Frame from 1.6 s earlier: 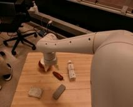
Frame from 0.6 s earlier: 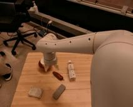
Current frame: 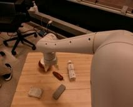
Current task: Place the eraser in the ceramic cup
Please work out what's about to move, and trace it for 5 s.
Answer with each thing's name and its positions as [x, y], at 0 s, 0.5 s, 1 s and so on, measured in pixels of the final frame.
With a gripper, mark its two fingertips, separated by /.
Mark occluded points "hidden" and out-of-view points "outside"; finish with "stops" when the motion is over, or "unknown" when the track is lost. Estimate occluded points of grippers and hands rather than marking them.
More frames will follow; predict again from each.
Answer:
robot's right gripper: [46, 70]/[59, 69] [46, 70]/[59, 69] [46, 70]/[59, 69] [46, 70]/[59, 69] [46, 70]/[59, 69] [46, 70]/[59, 69] [47, 70]/[60, 69] [52, 77]/[65, 78] [53, 82]/[66, 84] [54, 85]/[67, 86] [53, 89]/[65, 91]

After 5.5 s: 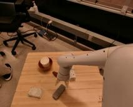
gray rectangular eraser: [59, 92] [59, 92] [59, 92] [59, 92] [58, 93] [57, 91] [56, 83] [53, 71] [50, 58] [46, 54] [44, 55]
robot's right gripper: [56, 85]/[68, 87] [56, 85]/[68, 86] [56, 86]/[68, 87] [57, 86]/[68, 88] [60, 88]/[63, 89] [60, 88]/[61, 88] [60, 78]/[60, 78] [56, 66]/[57, 66] [54, 53]/[55, 53] [48, 49]/[49, 49] [47, 50]/[47, 50]

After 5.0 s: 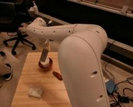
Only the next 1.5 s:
gray rectangular eraser: [44, 55] [45, 57] [45, 58] [44, 61]
robot's right gripper: [47, 50]/[47, 50] [45, 52]/[50, 52] [41, 52]/[54, 52] [40, 53]/[53, 52]

